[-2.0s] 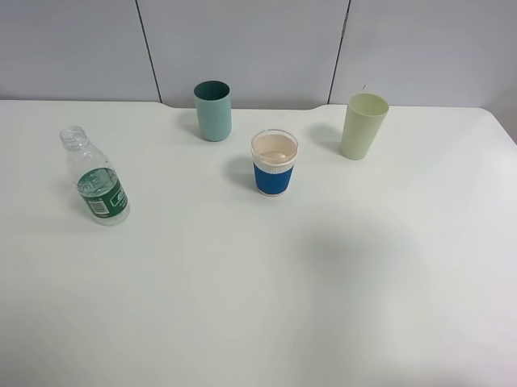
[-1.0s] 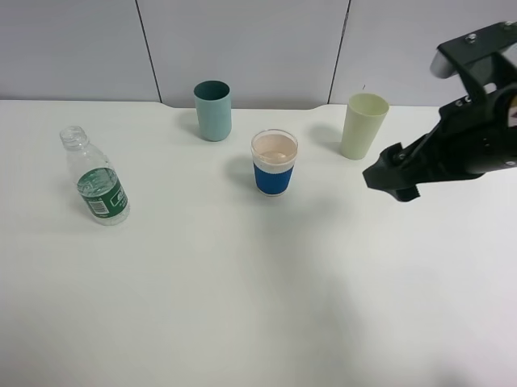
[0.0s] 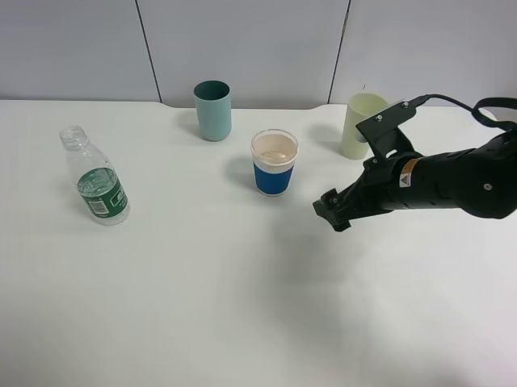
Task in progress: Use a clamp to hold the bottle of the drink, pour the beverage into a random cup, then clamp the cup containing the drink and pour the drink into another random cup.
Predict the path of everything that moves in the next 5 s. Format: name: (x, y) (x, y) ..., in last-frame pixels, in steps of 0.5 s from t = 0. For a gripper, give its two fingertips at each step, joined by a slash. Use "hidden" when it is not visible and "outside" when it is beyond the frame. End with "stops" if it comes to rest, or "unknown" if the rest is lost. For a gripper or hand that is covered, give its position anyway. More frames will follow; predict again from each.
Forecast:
clear cup with blue sleeve: (274, 162) (274, 162) (274, 162) (274, 162) (274, 162) (275, 161) (276, 156) (280, 136) (288, 94) (278, 38) (271, 44)
black robot gripper: (313, 206)/(317, 202) (293, 200)/(312, 189) (277, 197)/(311, 177) (264, 189)/(303, 166) (251, 181)/(293, 159) (251, 177)/(289, 158) (255, 170)/(288, 154) (256, 150)/(291, 136) (264, 110)/(300, 98) (257, 52)/(291, 43) (252, 54)/(285, 43)

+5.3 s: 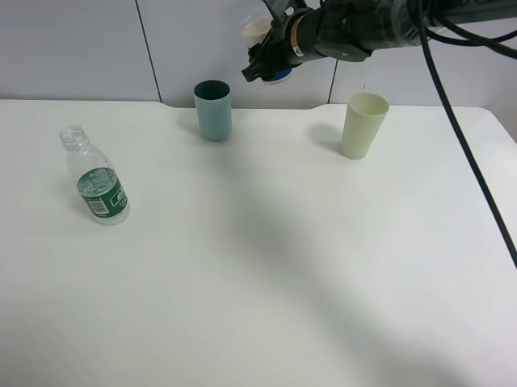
clear cup with blue sleeve: (267, 47) (252, 55) (245, 56) (240, 54) (236, 53) (236, 49) (238, 44) (238, 40) (238, 36) (238, 34) (239, 32)
black robot gripper: (250, 56)/(282, 44) (236, 64)/(265, 47) (229, 66)/(257, 46) (224, 67)/(251, 45) (222, 69)/(246, 41) (225, 70)/(244, 36) (229, 69)/(243, 30) (232, 68)/(242, 26) (235, 66)/(242, 23) (238, 64)/(241, 20) (239, 63)/(240, 19)

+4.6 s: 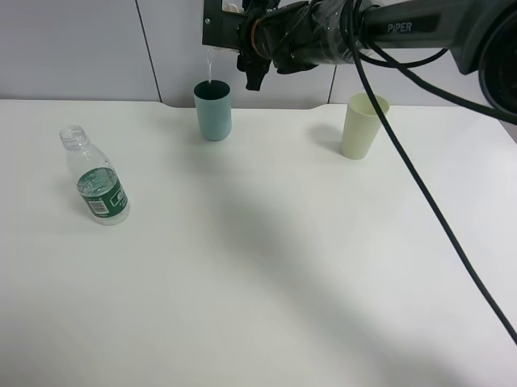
black robot gripper: (238, 64)/(241, 19) (240, 63)/(240, 19) (240, 62)/(240, 18) (240, 62)/(240, 18) (242, 62)/(239, 18) (245, 62)/(237, 18) (247, 62)/(235, 18) (250, 62)/(233, 19) (251, 62)/(231, 20) stops

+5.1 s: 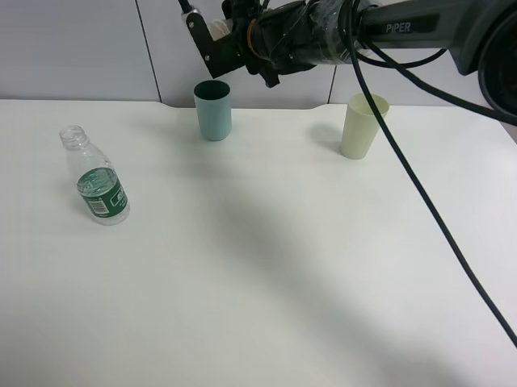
clear cup with blue sleeve: (238, 34) (234, 35) (207, 13) (185, 15) (187, 54) (211, 106) (221, 155) (220, 171) stops
black robot gripper: (250, 64)/(228, 22) (221, 54)/(244, 23) (189, 22)/(223, 8) (162, 23)/(204, 17) (163, 71)/(204, 59) (187, 121)/(226, 107) (200, 169)/(235, 153) (200, 184)/(236, 167) (198, 179)/(236, 162) (191, 152)/(233, 134) (215, 99)/(255, 85)

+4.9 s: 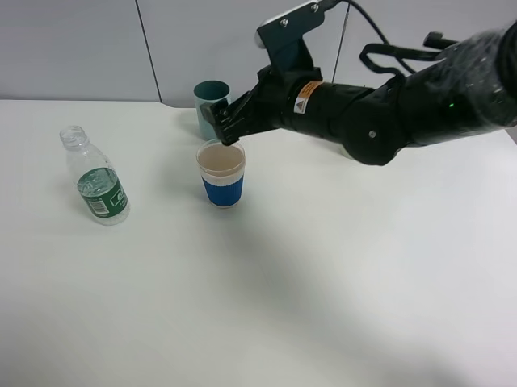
black robot gripper: (200, 107)/(242, 92) (294, 56)/(320, 48) (391, 19)/(399, 15) outside outside outside outside outside outside outside outside

